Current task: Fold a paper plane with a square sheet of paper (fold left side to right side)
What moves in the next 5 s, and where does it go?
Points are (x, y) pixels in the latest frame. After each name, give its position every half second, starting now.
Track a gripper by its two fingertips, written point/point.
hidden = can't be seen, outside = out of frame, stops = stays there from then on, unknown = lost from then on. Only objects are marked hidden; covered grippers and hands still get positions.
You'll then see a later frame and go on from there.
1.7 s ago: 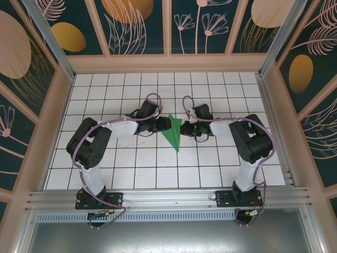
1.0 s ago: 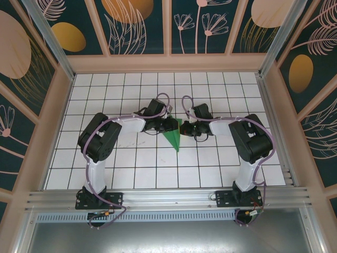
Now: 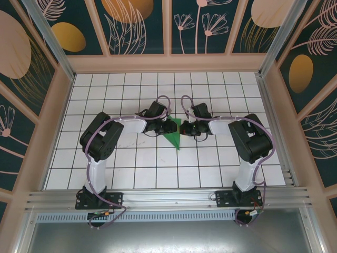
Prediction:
robot's right gripper: (180, 132)/(180, 132) (178, 130)/(182, 130) (175, 138)/(176, 138) (173, 143)/(174, 144) (174, 145)/(175, 145) (174, 145)/(175, 145) (175, 146)/(175, 146) (175, 147)/(176, 147) (176, 148)/(177, 148) (177, 149)/(178, 149) (179, 142)/(179, 142)

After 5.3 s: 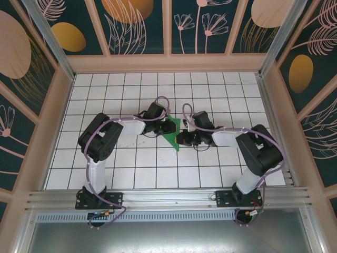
robot's left gripper: (172, 130)/(175, 130) (171, 130)/(175, 130) (171, 131)/(174, 130) (171, 131)/(174, 130) (171, 131)/(174, 130) (169, 130)/(174, 129) (173, 130)/(175, 130) (174, 136)/(176, 136) (175, 134)/(178, 134) (171, 123)/(173, 122) (167, 115)/(170, 114)

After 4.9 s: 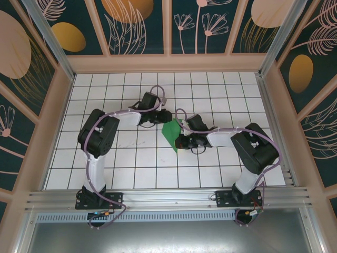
robot's left gripper: (169, 119)/(172, 118) (172, 121)/(175, 120) (175, 125)/(177, 125) (175, 125)/(177, 125) (175, 125)/(178, 125) (175, 125)/(178, 125) (175, 124)/(178, 123) (176, 119)/(179, 119) (177, 114)/(181, 113) (170, 105)/(174, 104) (168, 107)/(171, 106)
robot's right gripper: (176, 146)/(176, 146) (176, 146)/(176, 146) (176, 146)/(176, 146) (181, 136)/(181, 136) (177, 133)/(177, 133) (177, 134)/(177, 135) (177, 135)/(177, 135) (177, 134)/(178, 134) (178, 132)/(178, 132) (178, 132)/(178, 132) (182, 133)/(182, 133)

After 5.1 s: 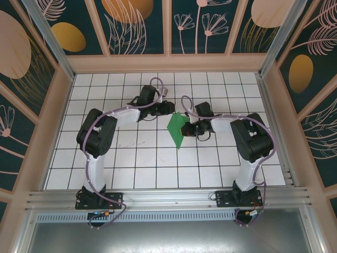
robot's left gripper: (172, 109)/(175, 109) (182, 115)/(185, 114) (181, 114)/(184, 113) (170, 111)/(174, 111) (181, 122)/(184, 122) stops
robot's right gripper: (182, 133)/(182, 133) (182, 134)/(182, 134) (182, 134)/(182, 134) (183, 133)/(183, 133) (183, 133)/(183, 133) (188, 131)/(189, 131) (176, 144)/(176, 144) (177, 145)/(178, 145) (178, 147)/(178, 147) (179, 147)/(179, 148) (182, 145)/(182, 145)

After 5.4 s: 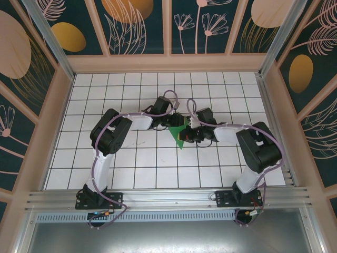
robot's left gripper: (180, 122)/(183, 122) (180, 122)/(183, 122) (180, 122)/(183, 122) (180, 122)/(183, 122) (180, 122)/(183, 122) (180, 122)/(183, 122) (180, 122)/(183, 122) (174, 114)/(180, 114) (168, 118)/(174, 117) (170, 123)/(176, 121) (165, 117)/(173, 115)
robot's right gripper: (178, 138)/(179, 138) (179, 143)/(180, 143) (180, 145)/(181, 145) (181, 147)/(182, 147) (182, 148)/(182, 148) (184, 147)/(184, 147) (181, 137)/(181, 137) (182, 139)/(182, 139) (184, 129)/(189, 130) (181, 130)/(186, 132) (184, 127)/(184, 127)

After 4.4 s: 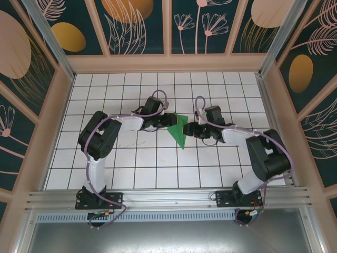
green folded paper plane: (178, 128) (178, 128) (186, 115) (183, 113) (181, 111) (180, 108) (182, 105) (183, 105) (182, 107) (184, 103) (178, 111)
robot's left gripper: (170, 123)/(176, 121) (167, 120)/(175, 118) (164, 103)/(171, 101) (174, 101)/(178, 99) (179, 101)/(179, 101) (178, 99)/(178, 99) (180, 96)/(180, 96) (181, 96)/(181, 96) (180, 97)/(181, 97) (158, 92)/(166, 92) (130, 93)/(141, 93)
robot's right gripper: (183, 130)/(189, 132) (182, 128)/(183, 128) (189, 116)/(189, 116) (188, 115)/(188, 115) (188, 115)/(188, 115) (197, 113)/(201, 113) (186, 128)/(190, 126) (183, 118)/(185, 116) (184, 117)/(185, 116) (189, 112)/(191, 112) (186, 121)/(187, 121)

